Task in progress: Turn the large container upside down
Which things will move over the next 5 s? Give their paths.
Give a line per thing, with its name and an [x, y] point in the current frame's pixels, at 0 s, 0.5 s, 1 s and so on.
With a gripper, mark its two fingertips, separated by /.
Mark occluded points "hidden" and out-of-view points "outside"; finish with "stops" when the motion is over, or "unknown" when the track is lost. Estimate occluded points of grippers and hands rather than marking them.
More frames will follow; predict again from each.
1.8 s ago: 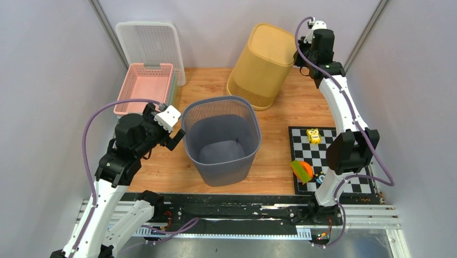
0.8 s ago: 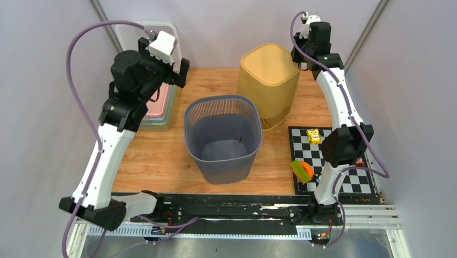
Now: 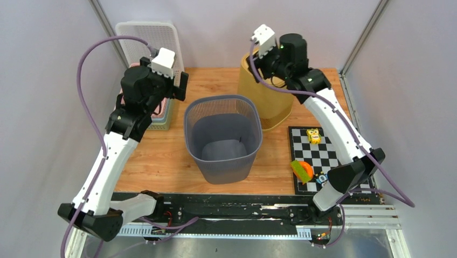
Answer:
yellow bin: [268, 86] [270, 85] [283, 81] [309, 76] [325, 75] [328, 74] [328, 74] [328, 74] [328, 74] [328, 71] [328, 70]
robot's left gripper: [162, 71]/[187, 80] [150, 97]/[173, 106] [149, 98]/[173, 107] [150, 99]/[173, 107] stops
robot's right gripper: [249, 68]/[262, 57] [243, 75]/[255, 65] [259, 62]/[267, 58] [293, 52]/[299, 51] [309, 48]/[314, 49] [308, 44]/[316, 45] [301, 54]/[322, 43] [324, 82]/[338, 63] [324, 79]/[337, 60] [323, 73]/[337, 57] [316, 71]/[331, 53]

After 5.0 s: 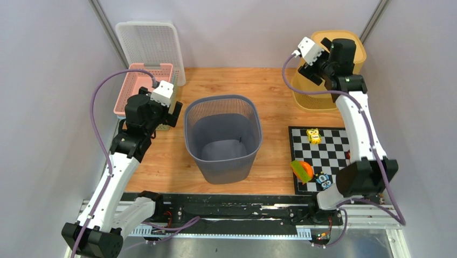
large grey bin: [223, 138] [223, 138] [223, 138] [223, 138] [221, 135] [231, 119] [241, 103] [240, 107] [239, 111] stops
robot's left gripper: [153, 99]/[176, 108] [155, 100]/[177, 110] [155, 101]/[177, 111] [155, 101]/[177, 111] [154, 101]/[176, 111] [152, 101]/[174, 110] [152, 101]/[175, 110] [156, 102]/[178, 111] [173, 107]/[192, 118] [192, 113]/[206, 118] [198, 111]/[210, 114]
robot's right gripper: [314, 71]/[330, 53] [282, 122]/[286, 97] [262, 170]/[254, 146] [235, 166]/[233, 161] [234, 156]/[233, 156] [241, 125]/[242, 124] [253, 89]/[253, 89] [256, 90]/[257, 90] [260, 94]/[269, 95] [270, 87]/[283, 84] [263, 97]/[275, 92]

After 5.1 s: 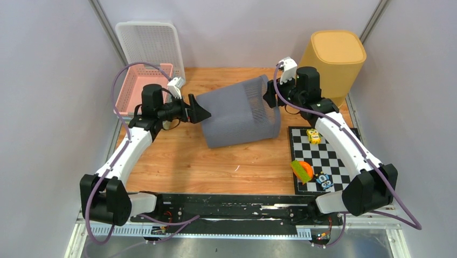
large grey bin: [239, 112] [240, 112] [241, 111] [242, 110] [240, 106] [232, 102] [224, 100] [231, 101] [234, 103] stops
robot's left gripper: [199, 111]/[211, 114] [201, 113]/[211, 114] [202, 112]/[211, 112] [203, 109]/[211, 107] [203, 99]/[210, 97] [203, 85]/[210, 84] [210, 78]/[216, 80] [212, 85]/[219, 86] [213, 86]/[221, 89] [198, 77]/[213, 85] [165, 103]/[184, 112]
robot's right gripper: [264, 96]/[276, 91] [265, 96]/[274, 91] [267, 94]/[273, 91] [268, 91]/[275, 89] [270, 89]/[276, 89] [267, 92]/[273, 93] [263, 103]/[268, 104] [263, 104]/[268, 105] [263, 103]/[270, 104] [266, 93]/[281, 80] [228, 117]/[236, 92]

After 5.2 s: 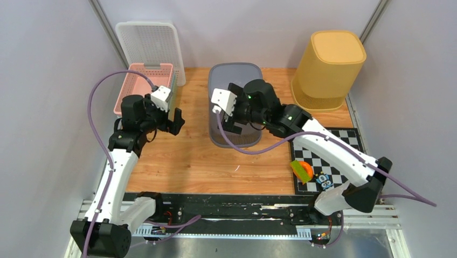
large grey bin: [236, 105] [236, 105] [244, 93] [253, 82] [260, 75] [263, 72] stops
robot's right gripper: [224, 121]/[230, 97] [227, 113]/[235, 91] [237, 100]/[247, 80] [247, 86]/[260, 68] [260, 80]/[274, 63] [268, 76]/[282, 59] [275, 77]/[286, 58] [287, 78]/[296, 58] [285, 78]/[294, 58] [274, 75]/[284, 54] [239, 70]/[251, 50]

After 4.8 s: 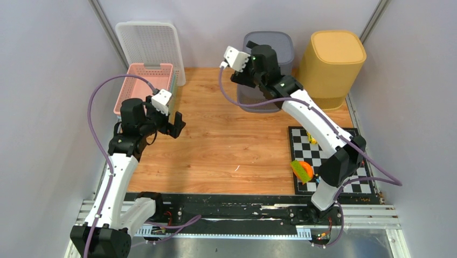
pink-topped stack of baskets: [146, 95] [146, 95] [146, 95] [146, 95] [146, 95] [146, 95] [146, 95] [146, 95] [149, 100] [161, 105] [177, 110]
robot's left gripper: [167, 112]/[185, 123] [166, 112]/[185, 123] [167, 112]/[186, 124] [167, 113]/[186, 124] [161, 97]/[181, 107] [154, 79]/[176, 84] [156, 95]/[175, 98] [160, 108]/[171, 110] [166, 121]/[169, 121] [176, 128]/[177, 129] [182, 135]/[183, 136]
robot's right gripper: [249, 72]/[261, 51] [239, 72]/[249, 54] [247, 66]/[258, 50] [249, 67]/[261, 51] [245, 72]/[262, 51] [253, 130]/[263, 107] [253, 144]/[260, 121] stops

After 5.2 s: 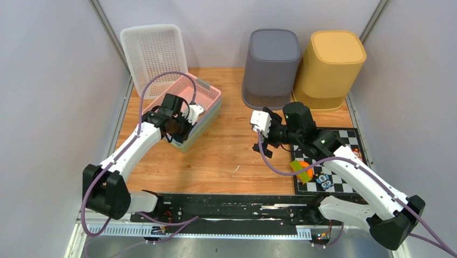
pink-topped stack of baskets: [183, 111] [198, 111] [201, 111] [201, 111] [201, 110] [201, 105] [202, 101] [204, 101] [205, 101] [210, 91] [213, 81]
robot's left gripper: [186, 137]/[188, 138] [201, 138]/[202, 140] [204, 129]/[208, 134] [178, 99]/[195, 115] [139, 101]/[160, 107] [140, 108]/[160, 113] [155, 117]/[173, 124] [157, 111]/[176, 115] [152, 106]/[172, 110] [151, 90]/[171, 94] [159, 78]/[178, 81]
robot's right gripper: [252, 147]/[258, 123] [252, 146]/[258, 123] [252, 146]/[258, 123] [245, 140]/[251, 117] [225, 130]/[229, 110] [222, 108]/[229, 89] [226, 102]/[235, 83] [209, 136]/[210, 113] [201, 135]/[202, 115] [213, 115]/[219, 96] [219, 106]/[226, 88]

